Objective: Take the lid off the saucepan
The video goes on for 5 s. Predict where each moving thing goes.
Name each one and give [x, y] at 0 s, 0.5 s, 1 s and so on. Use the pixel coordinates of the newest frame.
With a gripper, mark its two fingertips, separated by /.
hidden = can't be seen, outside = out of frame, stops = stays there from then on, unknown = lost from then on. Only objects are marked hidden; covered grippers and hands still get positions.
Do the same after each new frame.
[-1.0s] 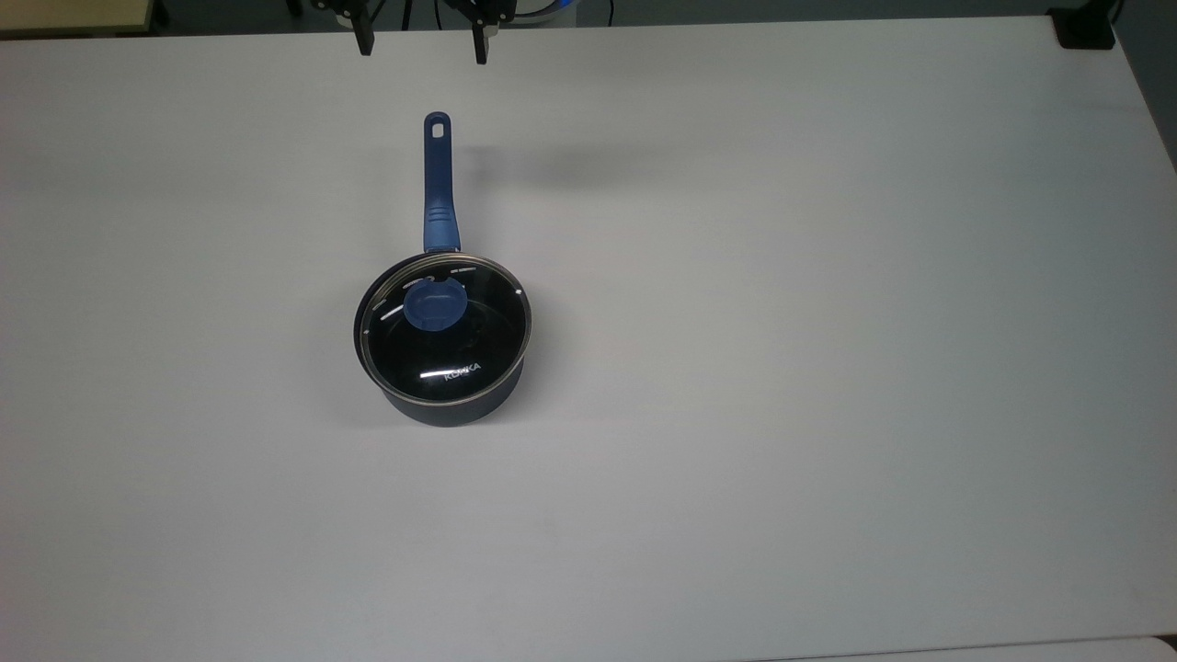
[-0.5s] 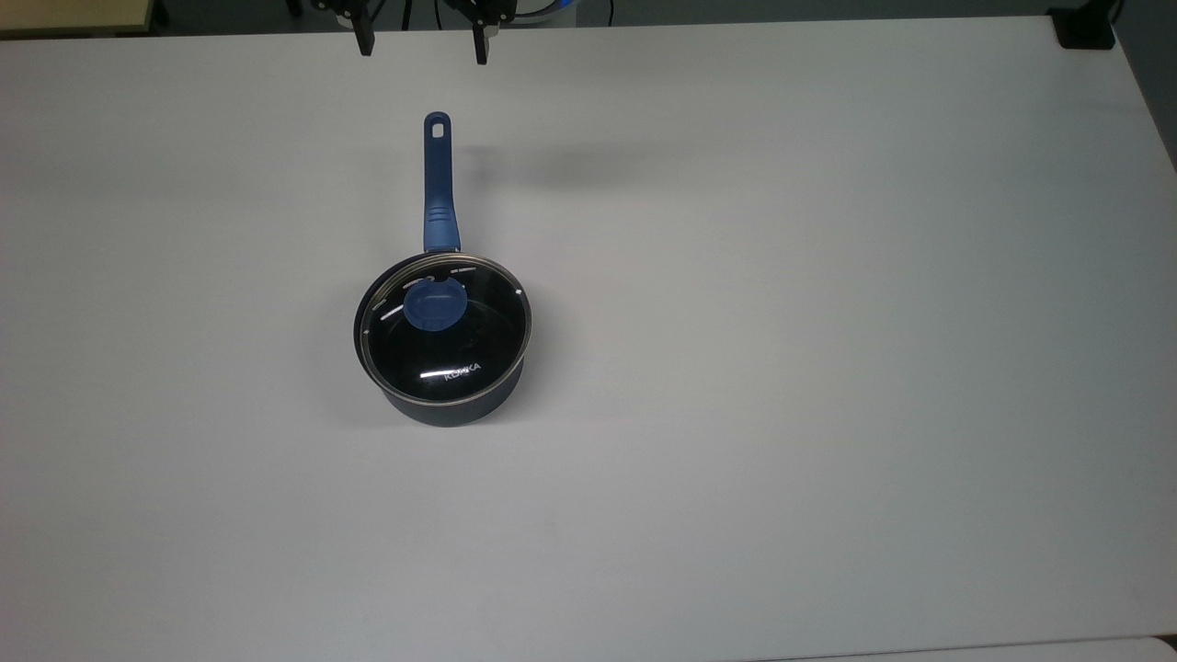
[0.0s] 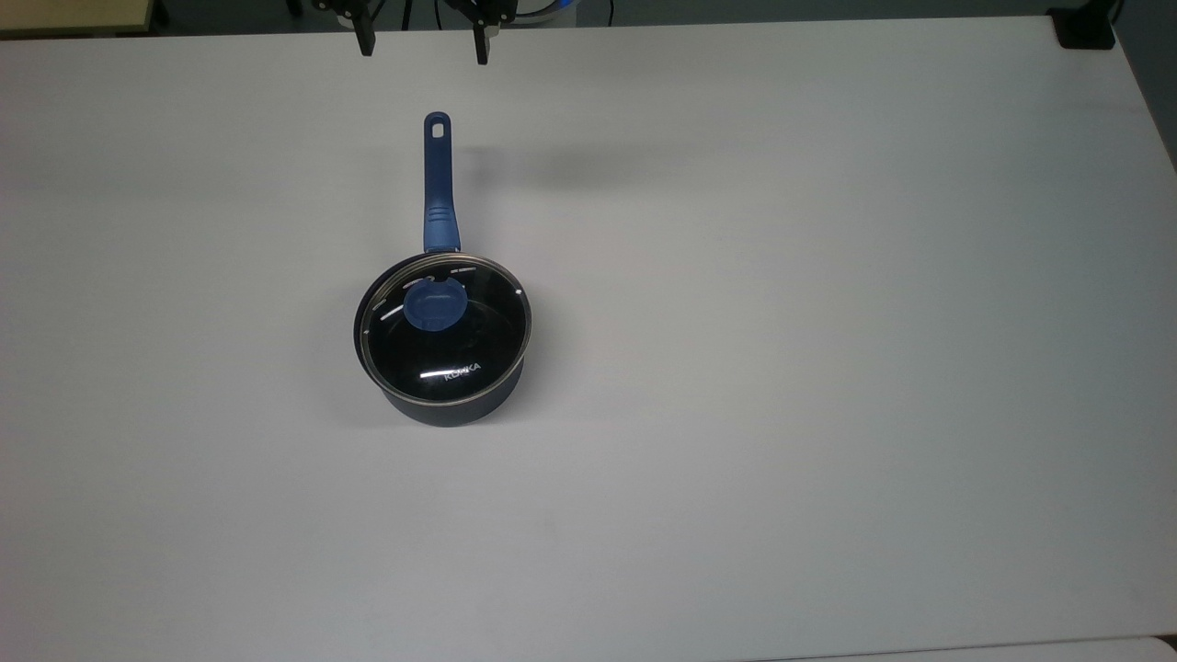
glass lid with blue knob: [445, 326] [445, 326] [445, 326] [445, 326] [445, 326] [458, 329] [439, 300] [328, 204] [270, 187] [279, 203] [276, 208]
gripper: [374, 50]/[478, 58] [375, 80]/[479, 83] [376, 205]/[474, 219] [376, 280]/[464, 303] [400, 298]/[485, 321] [412, 306]/[470, 324] [395, 284]/[452, 302] [271, 182]/[332, 194] [221, 173]/[276, 181] [230, 182]/[297, 191] [207, 114]/[301, 139]

